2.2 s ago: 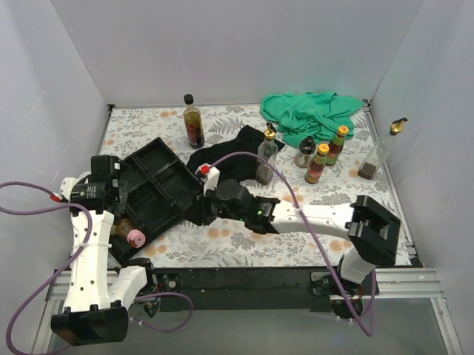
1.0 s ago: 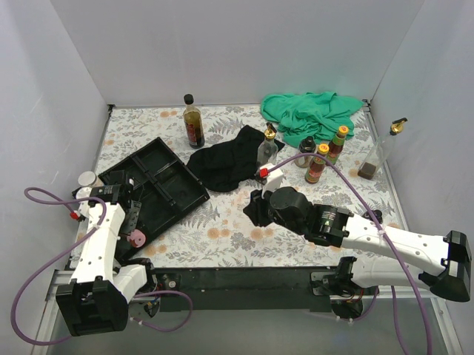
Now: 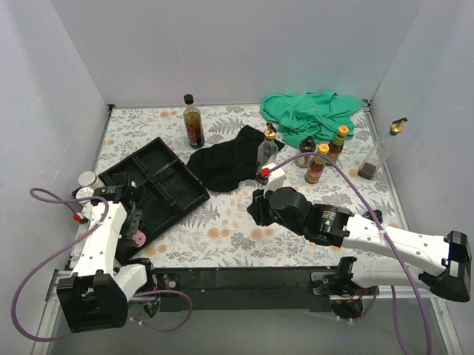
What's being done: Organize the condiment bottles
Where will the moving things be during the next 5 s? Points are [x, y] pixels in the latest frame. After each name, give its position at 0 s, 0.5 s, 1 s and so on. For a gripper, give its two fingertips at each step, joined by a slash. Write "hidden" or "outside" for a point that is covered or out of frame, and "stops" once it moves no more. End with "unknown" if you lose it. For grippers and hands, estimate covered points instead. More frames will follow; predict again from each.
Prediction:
pink-lidded spice jar: [130, 233] [130, 235] [130, 234] [128, 230] [127, 228] [126, 228] [125, 228] [125, 225] [126, 224] [125, 228] [124, 230]
left gripper: [135, 235]/[123, 231] [134, 237]/[122, 232] [134, 239]/[123, 235] [132, 227]/[122, 231] [131, 224]/[121, 229] [130, 224]/[121, 229] [128, 222]/[119, 228] [125, 219]/[116, 226] [120, 216]/[111, 226] [115, 213]/[107, 227] [112, 203]/[98, 214]
right gripper: [247, 212]/[250, 206] [250, 210]/[253, 205] [250, 209]/[253, 204] [251, 209]/[254, 204] [252, 207]/[255, 203] [254, 208]/[257, 203] [258, 209]/[261, 205] [262, 210]/[265, 205] [264, 210]/[267, 205] [266, 210]/[269, 205] [268, 211]/[271, 206]

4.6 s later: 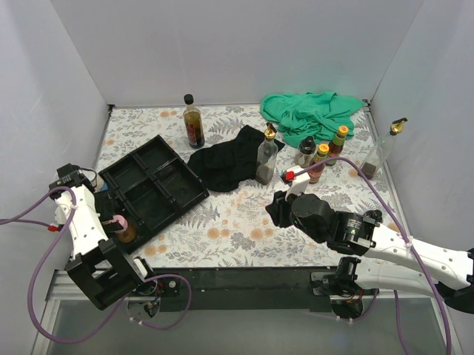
amber bottle with black cap: [193, 124] [193, 124] [193, 124] [193, 124] [193, 124] [194, 124] [195, 122] [185, 113] [159, 111] [127, 132] [122, 149]
left gripper: [114, 212]/[106, 227] [111, 201]/[96, 210] [169, 151]/[149, 155] [206, 116]/[180, 117] [207, 106]/[180, 107] [203, 114]/[185, 114] [199, 112]/[189, 112] [189, 102]/[178, 103] [161, 99]/[150, 102] [129, 120]/[118, 125] [124, 137]/[113, 142]
right gripper: [266, 210]/[269, 205] [269, 211]/[272, 206] [279, 227]/[271, 213] [285, 235]/[270, 216] [287, 234]/[271, 213] [291, 232]/[275, 210] [293, 232]/[277, 209] [296, 232]/[279, 209] [299, 233]/[281, 209] [302, 234]/[283, 210] [302, 236]/[283, 211]

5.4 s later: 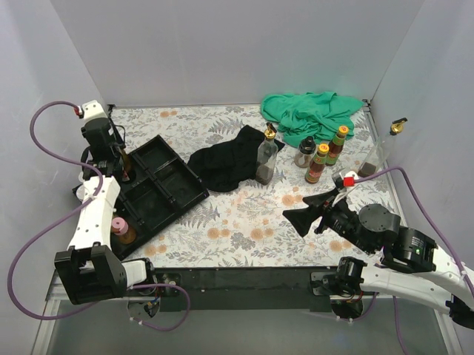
clear glass bottle with gold spout: [267, 158] [267, 158] [267, 158] [267, 158] [267, 158] [267, 158] [267, 158] [258, 153] [230, 140] [203, 127] [184, 118]
left gripper: [123, 147]/[112, 152] [131, 152]/[104, 160] [128, 131]/[83, 145] [150, 119]/[112, 135] [225, 143]/[208, 160] [275, 153]/[266, 170] [278, 155]/[262, 158] [270, 152]/[250, 146] [243, 136]/[221, 132] [215, 120]/[191, 118] [187, 111]/[162, 113]
right gripper: [302, 237]/[283, 212] [301, 237]/[282, 213] [301, 237]/[282, 213] [304, 238]/[286, 214] [307, 237]/[290, 214] [309, 236]/[292, 213] [314, 235]/[296, 211] [317, 235]/[300, 210] stops

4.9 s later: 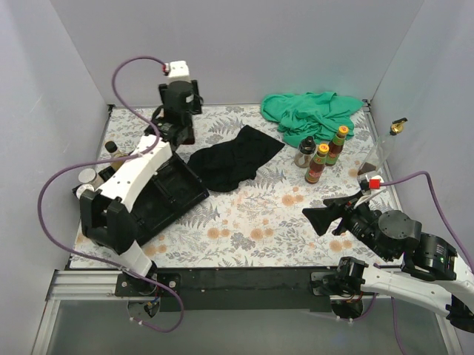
clear glass bottle with gold spout: [184, 118] hidden hidden hidden hidden hidden hidden [147, 138] stops
left gripper: [196, 109]/[170, 109] [167, 117]/[143, 123] [154, 120]/[130, 129] [155, 123]/[131, 132] [157, 126]/[133, 135] [158, 127]/[134, 136] [162, 126]/[130, 136] [160, 112]/[117, 125] [193, 129]/[162, 143] [233, 152]/[217, 167] [234, 185]/[218, 200]
right gripper: [320, 235]/[302, 210] [319, 235]/[302, 210] [318, 234]/[301, 209] [318, 233]/[302, 208] [318, 233]/[302, 208] [318, 233]/[302, 208] [321, 234]/[305, 208] [322, 234]/[306, 208] [312, 233]/[304, 204] [300, 232]/[302, 200] [320, 210]/[320, 178]

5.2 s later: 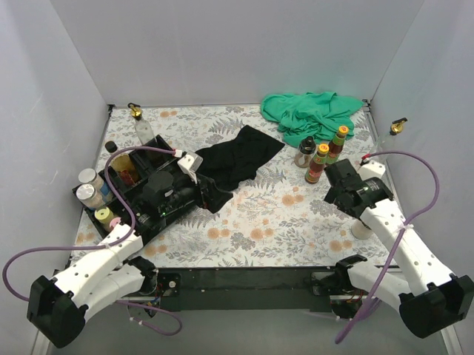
white shaker with black cap: [366, 226] [366, 226] [365, 226] [361, 221] [317, 211] [272, 219] [267, 223] [267, 223] [267, 223] hidden hidden
left gripper: [232, 195]/[215, 212] [233, 193]/[213, 211] [232, 192]/[213, 210] [232, 192]/[213, 210] [228, 189]/[209, 208] [213, 178]/[196, 200] [218, 185]/[200, 204] [253, 206]/[243, 215] [275, 233]/[256, 220] [273, 229]/[256, 219] [270, 226]/[257, 217]
right gripper: [328, 201]/[327, 169] [348, 198]/[352, 174] [353, 212]/[365, 206] [355, 214]/[368, 211] [315, 207]/[324, 206] [271, 222]/[267, 206] [271, 228]/[264, 205] [308, 225]/[294, 203] [324, 228]/[308, 204] stops

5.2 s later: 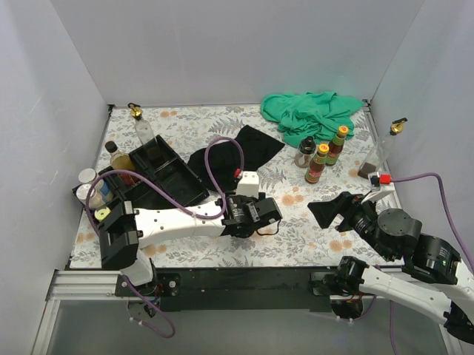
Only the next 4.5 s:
left gripper: [270, 225]/[257, 217] [200, 197]/[187, 189] [175, 190]/[161, 183] [160, 187]/[146, 182] [159, 187]/[145, 182] [160, 192]/[145, 187] [161, 199]/[146, 194] [162, 199]/[147, 194] [159, 191]/[143, 188] [169, 178]/[146, 180]
right gripper: [324, 228]/[308, 204] [322, 228]/[307, 205] [322, 229]/[306, 205] [322, 229]/[306, 206] [322, 229]/[306, 206] [322, 228]/[307, 205] [323, 228]/[308, 204] [324, 228]/[309, 205] [317, 225]/[306, 203] [303, 206]/[298, 178]

